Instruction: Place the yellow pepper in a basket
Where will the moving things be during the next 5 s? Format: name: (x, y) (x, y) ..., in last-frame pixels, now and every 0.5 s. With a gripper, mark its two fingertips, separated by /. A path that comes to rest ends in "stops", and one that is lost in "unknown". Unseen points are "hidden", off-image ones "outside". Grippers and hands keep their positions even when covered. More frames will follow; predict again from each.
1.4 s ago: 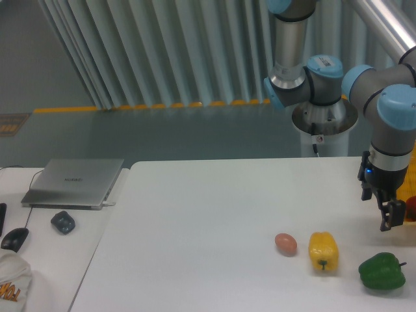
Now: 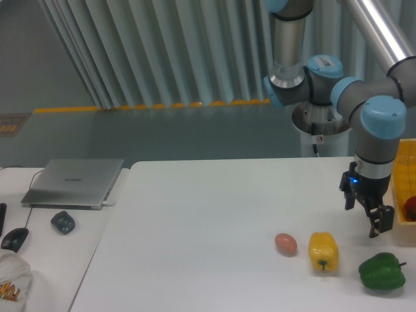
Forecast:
yellow bell pepper: (324, 251) (324, 251) (324, 251) (324, 251) (324, 251) (324, 251) (326, 247) (341, 225) (366, 196) (380, 182) (400, 169)
gripper: (372, 237)/(349, 212) (359, 243)/(326, 224) (347, 235)/(311, 222) (352, 245)/(314, 236) (342, 254)/(306, 245) (340, 255)/(307, 246) (335, 255)/(314, 249) (348, 229)/(331, 219) (373, 202)/(363, 186) (384, 183)/(377, 168) (406, 176)/(404, 161)

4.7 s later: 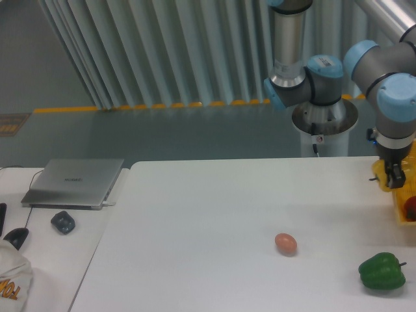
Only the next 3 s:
yellow bell pepper: (386, 175) (405, 167) (415, 163) hidden hidden hidden hidden
gripper: (388, 181)/(384, 166) outside outside outside outside outside/(408, 172) outside/(401, 178)

